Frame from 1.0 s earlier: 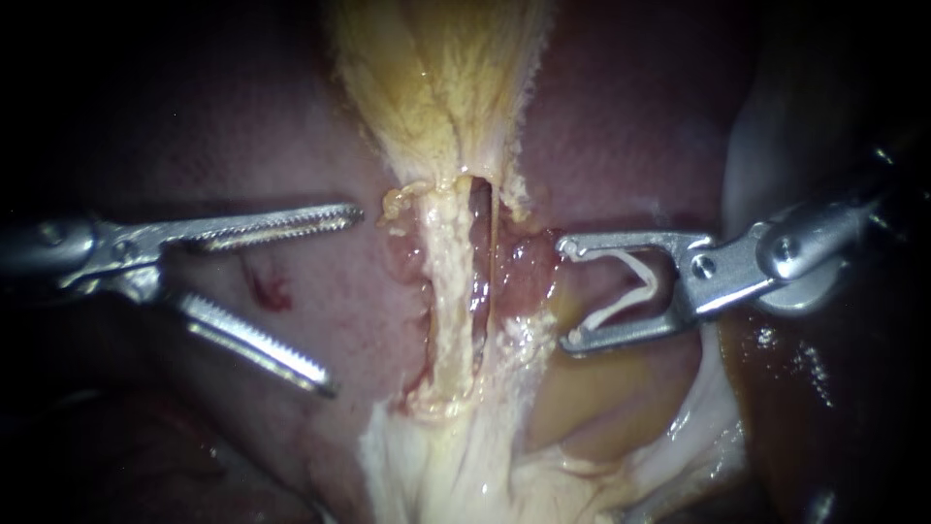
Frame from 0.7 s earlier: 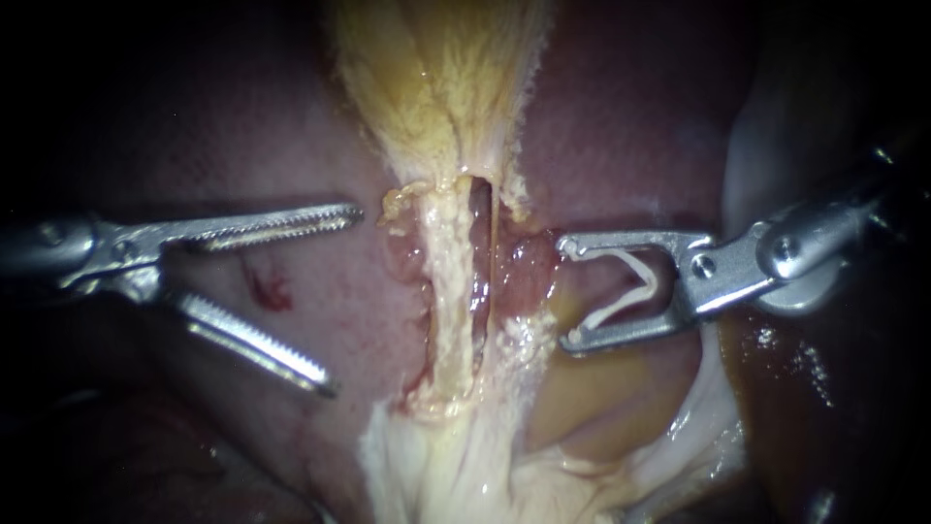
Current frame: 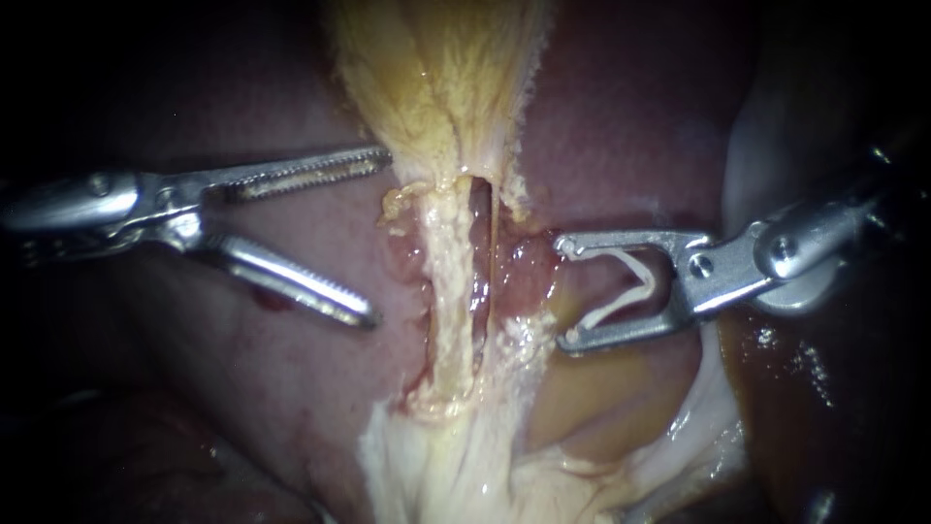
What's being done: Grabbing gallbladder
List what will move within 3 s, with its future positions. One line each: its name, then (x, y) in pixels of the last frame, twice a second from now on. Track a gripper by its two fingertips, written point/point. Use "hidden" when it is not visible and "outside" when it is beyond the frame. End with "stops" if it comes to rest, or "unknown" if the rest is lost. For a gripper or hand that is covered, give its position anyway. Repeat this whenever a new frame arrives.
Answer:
left gripper: (390, 156)/(374, 322) (399, 140)/(403, 281) (415, 153)/(425, 263) (422, 173)/(425, 239) (429, 194)/(426, 214) (384, 157)/(380, 180) (351, 146)/(346, 167)

